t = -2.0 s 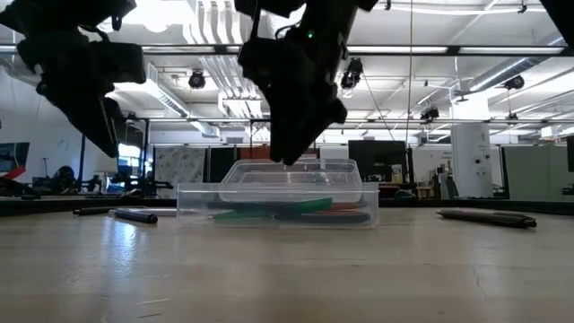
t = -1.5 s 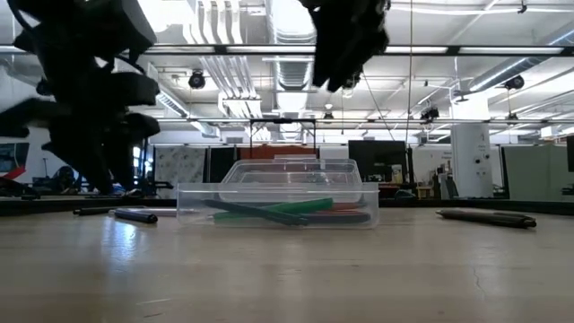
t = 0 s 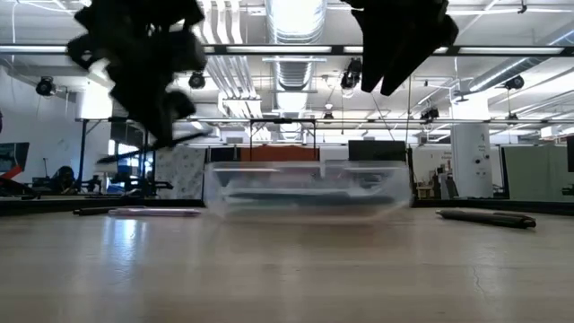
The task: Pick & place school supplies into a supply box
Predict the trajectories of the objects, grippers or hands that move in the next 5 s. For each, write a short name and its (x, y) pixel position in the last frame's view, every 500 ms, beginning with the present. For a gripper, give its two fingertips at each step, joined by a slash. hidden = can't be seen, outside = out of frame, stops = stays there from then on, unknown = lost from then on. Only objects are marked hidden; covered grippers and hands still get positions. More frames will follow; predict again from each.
clear plastic supply box with hinged lid: (308, 191) (313, 193) (317, 195) stops
teal pen: (289, 197) (295, 207) (302, 217) stops
orange pen: (336, 207) (347, 211) (358, 214) stops
black pen with white logo: (152, 148) (220, 156) (288, 164) (310, 194) (309, 211) stops
dark brown pen: (484, 216) (484, 216) (484, 216) (484, 216) (477, 213) (464, 207) (356, 160) (324, 188) (323, 207) stops
robot's left gripper: (166, 148)/(165, 148) (267, 83)/(267, 82) (329, 150)/(330, 148) (321, 159)/(325, 151) (307, 45)/(309, 27) (211, 94)/(212, 81) (128, 155)/(130, 144) (133, 171)/(135, 165) (147, 189)/(145, 189) (172, 191)/(169, 193) (155, 212)/(149, 214)
robot's right gripper: (369, 91)/(386, 94) (437, 84)/(460, 81) (545, 100)/outside (541, 179)/outside (508, 227)/(536, 223) (496, 227)/(498, 226) (357, 146)/(357, 146) (344, 181)/(349, 182) (326, 155)/(335, 160) (313, 148)/(322, 155) (313, 149)/(322, 155)

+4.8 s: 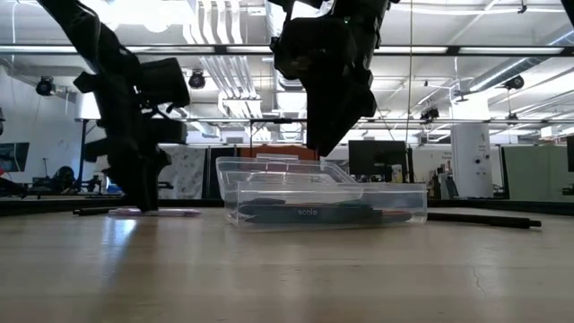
pink pen: (154, 213) (154, 213) (149, 213) (173, 179) (197, 145) (221, 111) (289, 167) (307, 196) (309, 205) stops
robot's left gripper: (154, 209)/(147, 210) (174, 197)/(168, 198) (147, 234)/(140, 235) (154, 213)/(154, 213) (184, 99)/(184, 98) (237, 106)/(237, 104) (304, 172)/(305, 171) (321, 152)/(331, 145) (229, 166)/(234, 162) (180, 148)/(184, 143) (171, 150)/(173, 146)
robot's right gripper: (313, 149)/(322, 155) (313, 149)/(322, 155) (311, 150)/(320, 155) (307, 149)/(316, 154) (282, 139)/(293, 145) (295, 47)/(304, 58) (390, 70)/(392, 80) (426, 108)/(426, 115) (437, 120)/(436, 126) (435, 117)/(435, 125) (451, 154)/(461, 160)

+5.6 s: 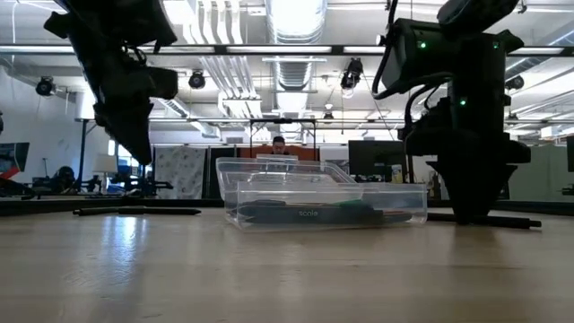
black pen: (481, 220) (418, 161) (365, 121) (354, 160) (343, 199) (341, 207) stops
robot's left gripper: (146, 163)/(148, 161) (127, 170)/(127, 171) (137, 169)/(139, 169) (138, 169)/(140, 169) (151, 166)/(152, 166) (169, 159)/(169, 156) (174, 174)/(178, 171) (168, 201)/(168, 201) (166, 206)/(166, 207) (168, 206)/(169, 206) (166, 207)/(164, 208)
robot's right gripper: (476, 239)/(488, 235) (473, 188)/(473, 188) (357, 129)/(356, 130) (356, 167)/(352, 166) (364, 76)/(362, 84) outside/(365, 13) outside/(380, 17) (417, 69)/(414, 84) (415, 146)/(418, 159) (401, 220)/(406, 228) (375, 189)/(378, 195)

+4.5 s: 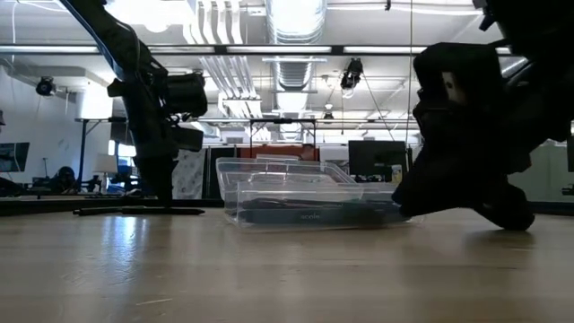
black pen: (163, 211) (159, 211) (154, 212) (154, 212) (161, 192) (210, 126) (309, 188) (325, 201) stops
black pen: (109, 210) (109, 210) (109, 210) (109, 210) (109, 210) (109, 210) (109, 210) (109, 210) (109, 210) (112, 210) (147, 180)
robot's left gripper: (168, 206)/(169, 206) (166, 207)/(164, 208) (159, 216)/(157, 217) (150, 229)/(149, 233) (151, 212)/(151, 212) (226, 87)/(226, 87) (281, 130)/(281, 130) (218, 119)/(218, 119) (116, 175)/(129, 179) (98, 209)/(110, 214) (113, 217)/(113, 218)
robot's right gripper: (401, 220)/(406, 228) (375, 189)/(378, 195) (373, 186)/(376, 192) (366, 177)/(369, 184) (366, 176)/(369, 183) (366, 177)/(369, 183) (368, 179)/(371, 185) (367, 178)/(369, 183) stops

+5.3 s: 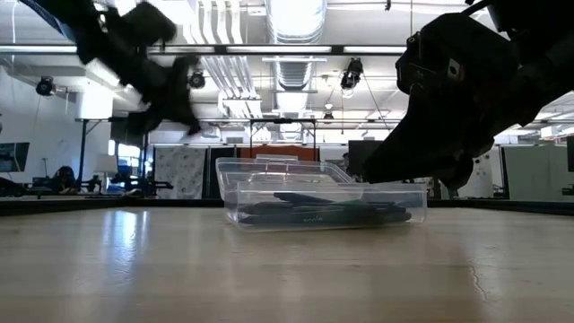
black pen: (194, 133) (228, 161) (262, 190) (289, 213) stops
yellow pen: hidden hidden hidden hidden hidden hidden hidden hidden hidden (7, 216) (112, 119)
robot's left gripper: (201, 132)/(202, 131) (283, 55)/(284, 54) (300, 154)/(302, 152) (278, 152)/(284, 147) (111, 128)/(111, 125) outside/(15, 162) outside outside outside outside (59, 172)/(62, 171)

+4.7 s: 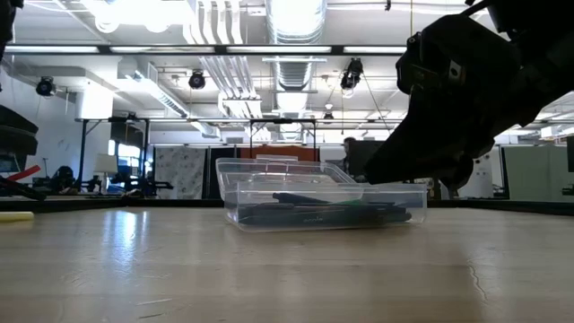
clear plastic supply box with hinged lid: (318, 196) (318, 196) (318, 196) (318, 196) (318, 196) (318, 196) (319, 194) (324, 189) (325, 174) (324, 173) (325, 186)
black pen with white logo: (313, 219) (313, 219) (313, 219) (321, 220) (321, 220) (321, 220) (322, 220) (324, 220) (326, 221) (330, 221) (336, 221)
black pen: (341, 207) (341, 207) (341, 207) (344, 208) (344, 208) (344, 208) (346, 208) (351, 209) stops
black pen: (321, 202) (321, 202) (321, 202) (354, 203) (354, 203) (354, 203) (356, 203) (362, 203) stops
black pen: (289, 213) (289, 213) (289, 213) (291, 212) (291, 212) (291, 212) (292, 212) (294, 212) (297, 213) (301, 213) (305, 213)
yellow pen: (7, 216) (182, 55) (310, 108) (300, 200) (299, 200) (298, 200) (299, 200) (303, 202) (322, 202) (333, 202) (332, 204)
robot's left gripper: outside (168, 75)/(170, 74) (291, 122)/(292, 122) (287, 206)/(289, 207) (254, 121)/(258, 120) (221, 130)/(224, 127) (224, 200)/(227, 199) (266, 184)/(268, 181) (296, 140)/(297, 135) (304, 140)/(305, 135) (308, 181)/(310, 177)
robot's right gripper: (365, 174)/(367, 180) (364, 173)/(366, 179) (364, 173)/(366, 178) (364, 173)/(366, 178) (364, 173)/(366, 179) (364, 173)/(366, 178) (364, 173)/(366, 178) (362, 170)/(366, 178) (363, 178)/(370, 188) (369, 181)/(375, 191) (396, 168)/(402, 179)

